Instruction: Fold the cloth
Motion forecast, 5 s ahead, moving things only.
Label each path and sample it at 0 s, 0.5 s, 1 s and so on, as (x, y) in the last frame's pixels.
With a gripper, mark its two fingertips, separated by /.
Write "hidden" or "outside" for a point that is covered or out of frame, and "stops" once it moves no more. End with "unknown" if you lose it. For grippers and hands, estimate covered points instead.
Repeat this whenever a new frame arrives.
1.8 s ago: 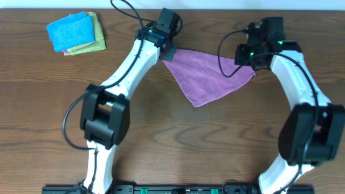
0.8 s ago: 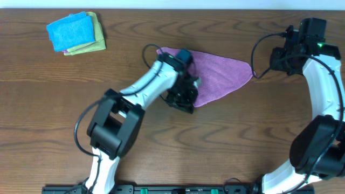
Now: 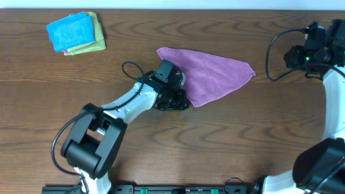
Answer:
purple cloth: (206, 74) (206, 74) (206, 74) (202, 80) (195, 86) (182, 92) (180, 94) (177, 96) (177, 96) (176, 96) (172, 96)
robot's left gripper: (184, 107)/(190, 107) (190, 111)/(198, 110) (190, 107)/(199, 106) (197, 106)/(197, 106) (163, 117)/(163, 117) (147, 117)/(147, 118) (140, 121)/(141, 122) (141, 120)/(141, 120) (142, 118)/(142, 118) (143, 118)/(143, 118) (138, 126)/(139, 126)
robot's right gripper: (285, 56)/(293, 58) (284, 56)/(293, 58) (284, 56)/(293, 58) (284, 56)/(292, 58) (284, 55)/(292, 57) (275, 64)/(283, 66) (243, 73)/(250, 75) (221, 96)/(228, 101) (212, 99)/(217, 105) (196, 89)/(203, 94) (196, 79)/(205, 85)

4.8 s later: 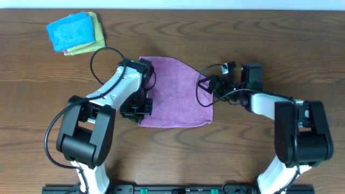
purple cloth: (174, 94) (169, 98) (166, 99) stops
robot's left gripper: (140, 123)/(140, 123) (136, 129)/(137, 129) (134, 132)/(135, 132) (136, 132)/(137, 132) (134, 120)/(143, 121) (143, 86)/(152, 86) (142, 86)/(152, 87) (133, 83)/(143, 84) (135, 81)/(146, 83) (137, 82)/(148, 83) (138, 82)/(149, 84)
robot's right gripper: (197, 83)/(206, 89) (191, 77)/(200, 82) (193, 70)/(202, 75) (194, 68)/(203, 72) (208, 62)/(212, 64) (211, 52)/(214, 54) (205, 69)/(210, 67) (213, 97)/(216, 96) (193, 99)/(193, 99) (191, 87)/(191, 87) (193, 85)/(193, 85)

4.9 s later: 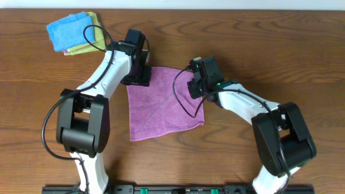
purple cloth: (164, 101) (169, 100) (180, 98) stops
robot's left gripper: (138, 82)/(149, 84) (138, 82)/(149, 84) (138, 81)/(150, 83) (139, 80)/(150, 81) (142, 80)/(153, 81) (176, 87)/(176, 87) (186, 92)/(186, 92) (185, 94)/(186, 94) stops
robot's right gripper: (193, 84)/(193, 84) (200, 84)/(200, 84) (211, 85)/(211, 85) (213, 89)/(213, 89) (209, 79)/(220, 78) (240, 76)/(252, 77) (226, 84)/(238, 85) (217, 87)/(228, 89) (209, 83)/(217, 89) (201, 75)/(208, 83) (197, 65)/(205, 71)

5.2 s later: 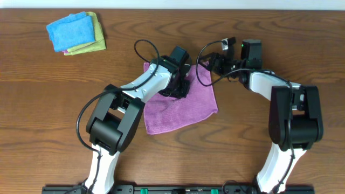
robot's left gripper: (183, 96)/(184, 97) (181, 97)/(182, 97) (182, 89)/(183, 89) (192, 92)/(193, 92) (198, 102)/(199, 102) (196, 104)/(197, 104) (193, 104)/(194, 104) (165, 86)/(166, 86) (155, 88)/(156, 88) (159, 82)/(159, 82) (158, 80)/(158, 80)
robot's right gripper: (198, 59)/(206, 64) (202, 56)/(211, 61) (211, 62)/(219, 70) (219, 58)/(227, 66) (220, 60)/(226, 68) (220, 59)/(225, 67) (228, 59)/(231, 63) (225, 75)/(232, 75) (214, 101)/(214, 101) (206, 105)/(206, 105) (206, 111)/(206, 111)

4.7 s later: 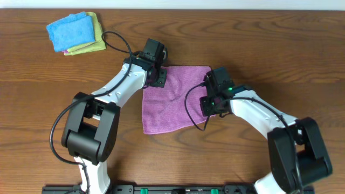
robot's left gripper: (158, 80)/(159, 80) (158, 81)/(158, 81) (157, 82)/(158, 82) (156, 82)/(157, 83) (155, 85)/(156, 85) (163, 92)/(164, 92) (175, 97)/(176, 97) (178, 100)/(179, 100) (181, 102)/(182, 102) stops
robot's right gripper: (206, 108)/(206, 108) (205, 117)/(205, 117) (201, 130)/(201, 130) (198, 135)/(198, 135) (200, 111)/(200, 111) (229, 96)/(229, 96) (221, 103)/(221, 103) (223, 96)/(226, 98) (220, 99)/(220, 99) (212, 94)/(212, 94) (203, 77)/(211, 82)

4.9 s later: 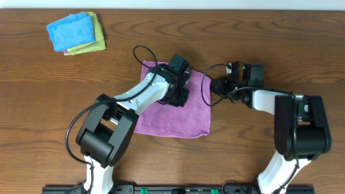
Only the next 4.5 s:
purple cloth: (172, 100) (171, 99) (174, 99) (175, 99) (175, 99) (175, 97) (175, 93) (179, 88) (181, 87) (182, 86)
robot's right gripper: (205, 83)/(210, 86) (204, 69)/(215, 75) (213, 65)/(223, 73) (215, 84)/(215, 84) (214, 83)/(214, 83) (210, 76)/(210, 76) (206, 53)/(213, 61) (207, 42)/(215, 50) (209, 43)/(216, 51) (222, 30)/(227, 37)

